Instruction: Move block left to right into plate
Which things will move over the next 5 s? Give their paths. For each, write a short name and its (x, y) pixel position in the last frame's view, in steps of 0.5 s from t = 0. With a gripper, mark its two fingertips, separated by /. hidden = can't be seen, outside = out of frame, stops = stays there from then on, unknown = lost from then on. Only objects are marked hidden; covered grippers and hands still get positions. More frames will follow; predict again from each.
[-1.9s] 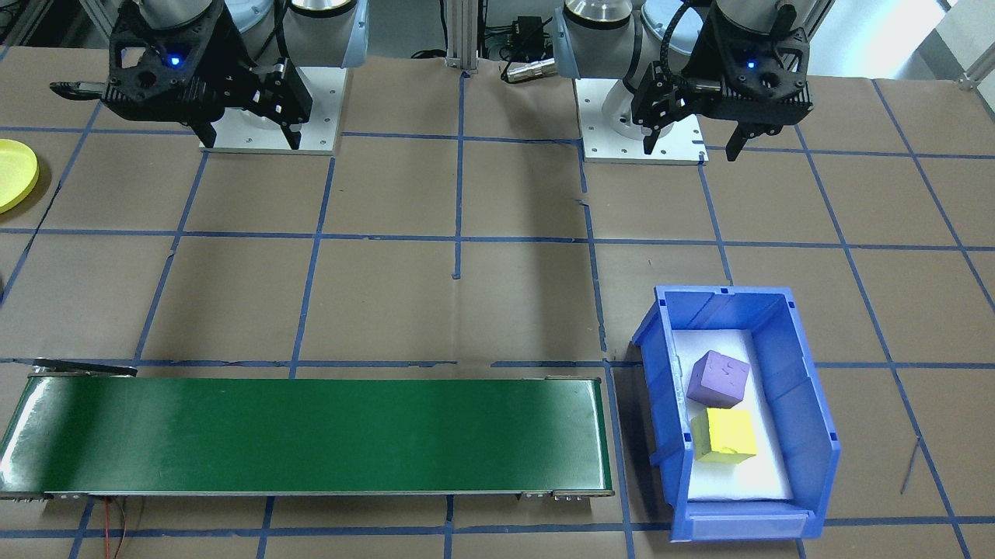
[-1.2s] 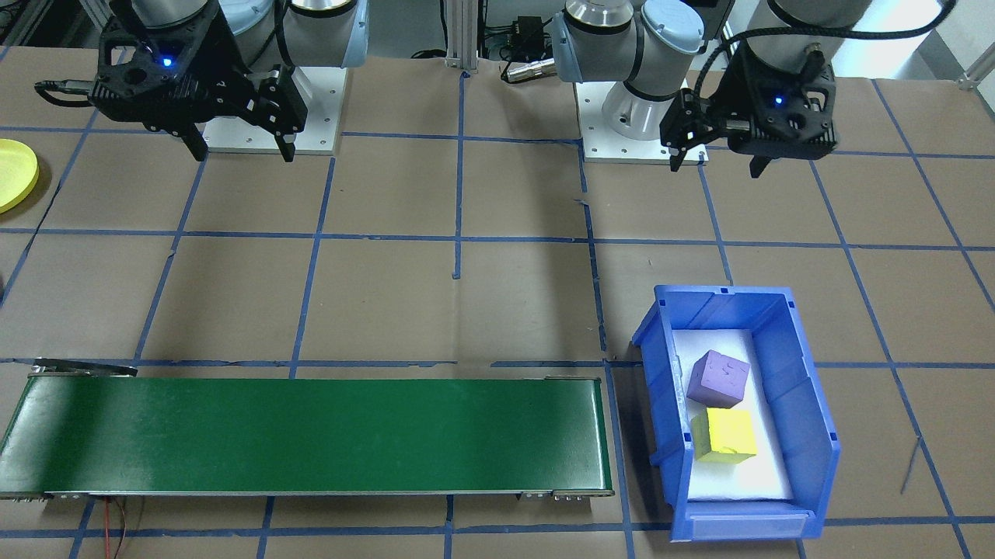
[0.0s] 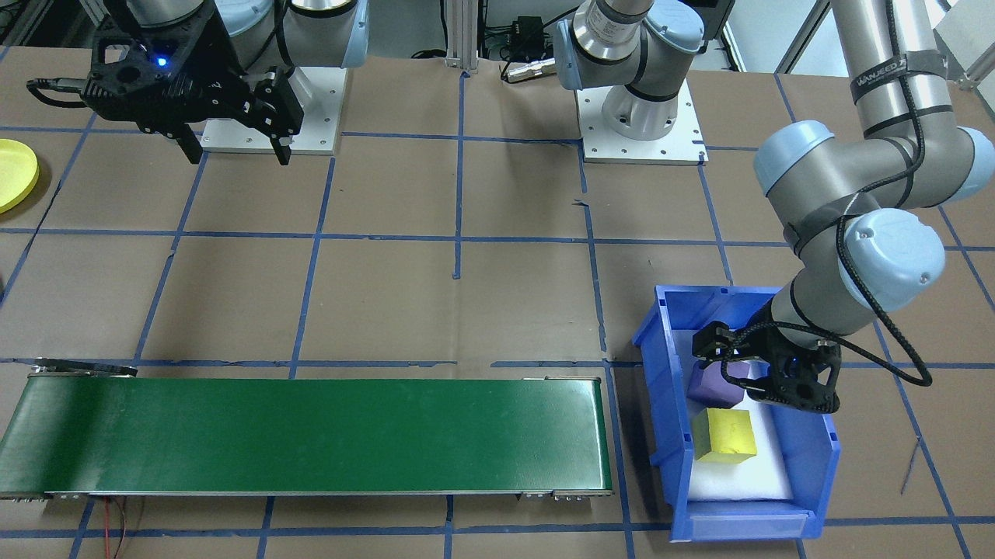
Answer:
purple block: (718, 379) (718, 379) (718, 379) (718, 379) (727, 368) (729, 358) (650, 381) (575, 403) (556, 413) (539, 415) (521, 416)
right gripper: (700, 371)/(770, 388) (688, 373)/(757, 391) (692, 377)/(753, 391) (696, 380)/(749, 390) (708, 365)/(758, 375) (712, 350)/(762, 361) (629, 375)/(681, 386) (552, 399)/(605, 410) (538, 408)/(594, 419) (552, 402)/(616, 411) (575, 399)/(646, 409)

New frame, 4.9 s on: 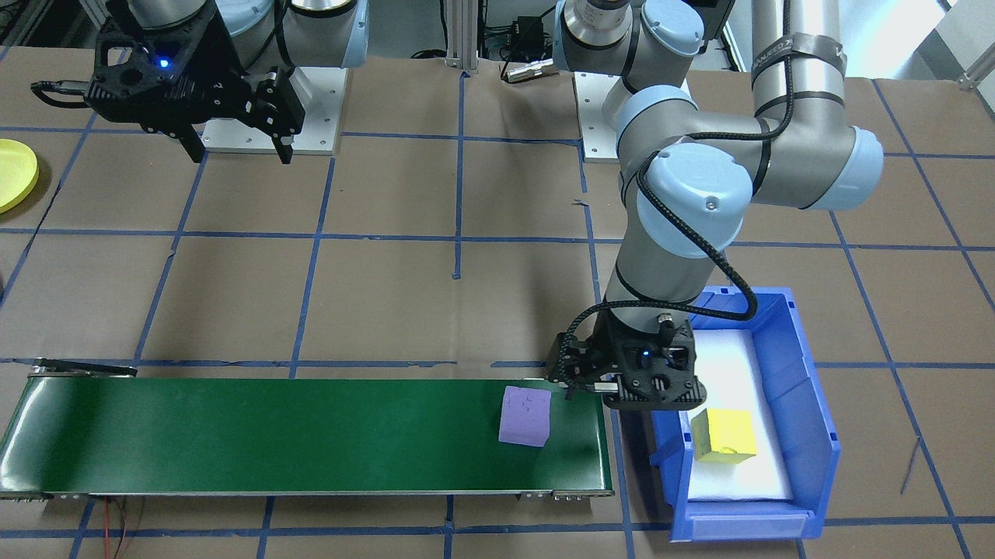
purple block: (525, 416) (502, 416) (478, 416) (455, 416) (432, 416) (409, 416) (386, 416) (364, 416) (341, 416) (316, 416) (292, 416)
yellow block: (724, 435) (724, 435) (724, 435) (727, 436) (732, 438) (736, 439) (710, 426) (676, 409) (633, 407) (581, 420) (535, 430)
left gripper: (197, 161)/(286, 163) (197, 161)/(287, 163) (197, 161)/(287, 163) (197, 161)/(287, 163) (197, 161)/(287, 163) (197, 161)/(286, 163) (198, 161)/(287, 163) (199, 160)/(287, 162) (198, 168)/(287, 170) (196, 183)/(285, 186) (196, 207)/(284, 209)
right gripper: (563, 396)/(634, 405) (624, 412)/(694, 426) (685, 428)/(754, 447) (707, 435)/(772, 453) (711, 437)/(771, 452) (714, 439)/(770, 452) (689, 424)/(743, 435) (655, 404)/(710, 414) (612, 398)/(668, 409) (559, 407)/(616, 420) (528, 400)/(590, 415)

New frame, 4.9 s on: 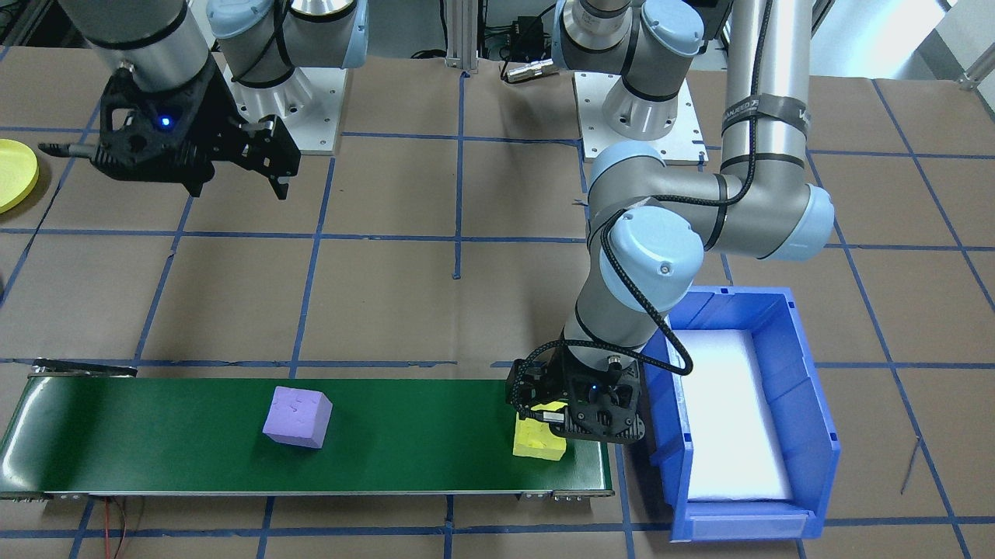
purple block: (297, 416) (273, 416) (249, 416) (224, 416) (199, 416) (175, 416) (151, 417) (128, 417) (110, 418) (94, 417) (68, 409)
yellow block: (539, 430) (516, 429) (493, 429) (468, 429) (443, 429) (418, 429) (392, 429) (367, 429) (342, 429) (316, 429) (290, 429)
left gripper: (194, 196)/(283, 199) (202, 253)/(289, 253) (210, 310)/(295, 308) (155, 347)/(231, 343) (99, 384)/(165, 378) (67, 407)/(125, 401) (71, 408)/(128, 407) (76, 408)/(131, 412) (74, 408)/(131, 414) (61, 404)/(118, 410) (34, 395)/(88, 401)
right gripper: (516, 413)/(575, 429) (579, 348)/(650, 358) (643, 282)/(725, 287) (644, 252)/(726, 256) (644, 223)/(726, 225) (644, 205)/(726, 206) stops

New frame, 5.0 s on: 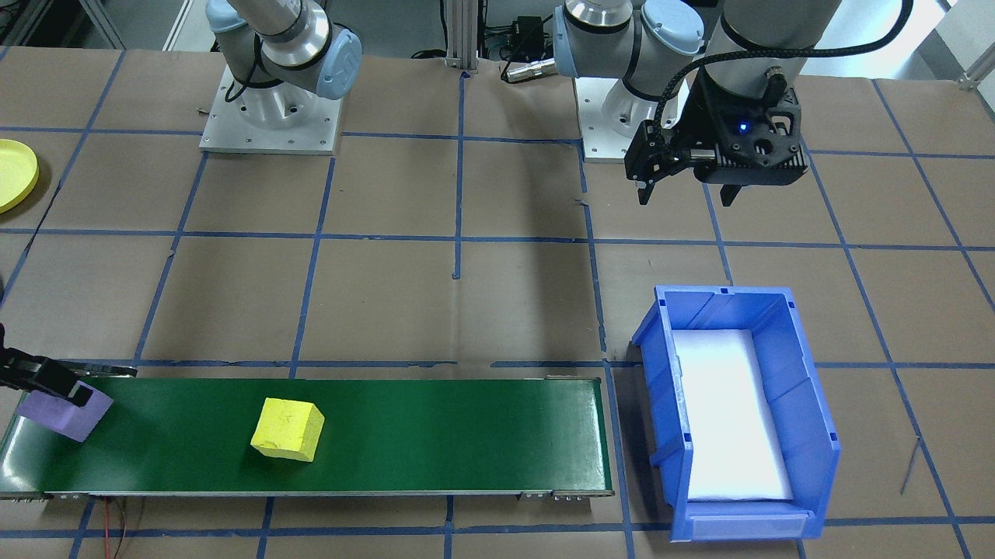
yellow block: (288, 429) (262, 429) (237, 429) (212, 429) (187, 428) (162, 428) (137, 427) (111, 427) (84, 428) (72, 429) (67, 429)
left gripper: (31, 394)/(85, 401) outside outside outside outside outside outside (10, 398)/(49, 399) (28, 416)/(85, 416) (32, 422)/(93, 424) (28, 422)/(85, 425)

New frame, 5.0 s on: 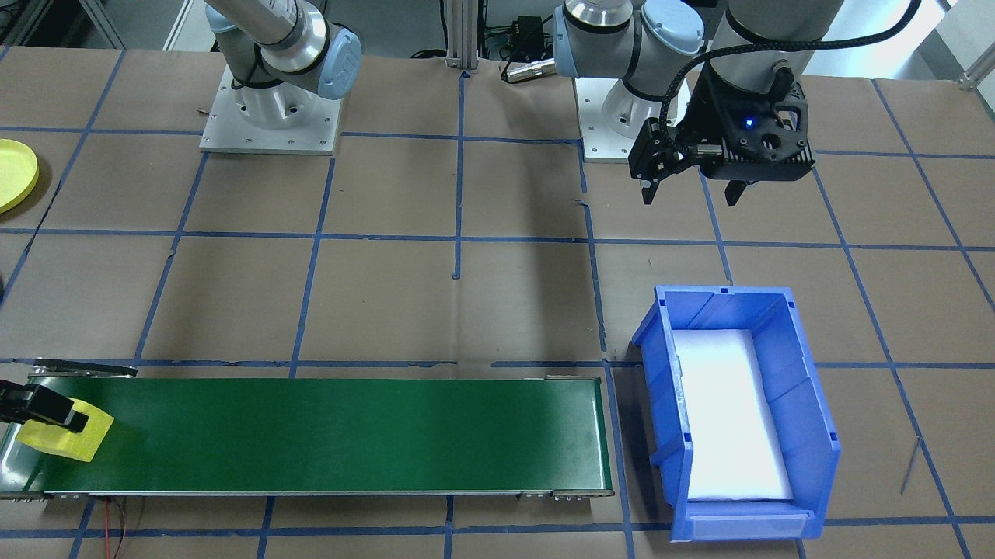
yellow block: (67, 429) (48, 363) (34, 315) hidden hidden hidden hidden hidden hidden hidden hidden
left gripper: (28, 422)/(84, 425) (14, 356)/(64, 360) (3, 307)/(50, 312) outside outside outside outside outside outside outside outside

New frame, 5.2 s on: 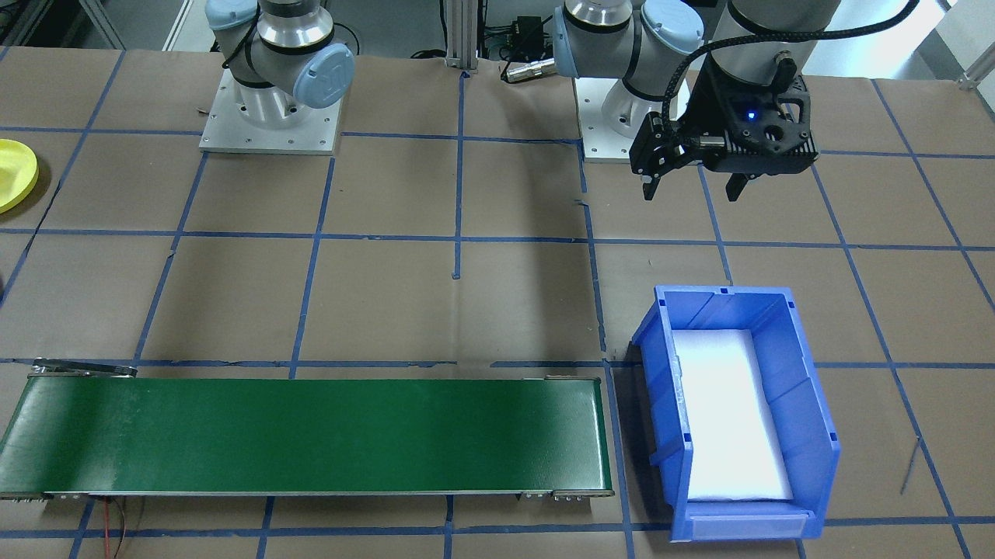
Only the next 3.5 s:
left gripper: outside outside (116, 90)/(216, 101) (144, 119)/(239, 128) (172, 147)/(262, 155) (188, 167)/(276, 173) (183, 173)/(274, 176) (176, 178)/(267, 182)

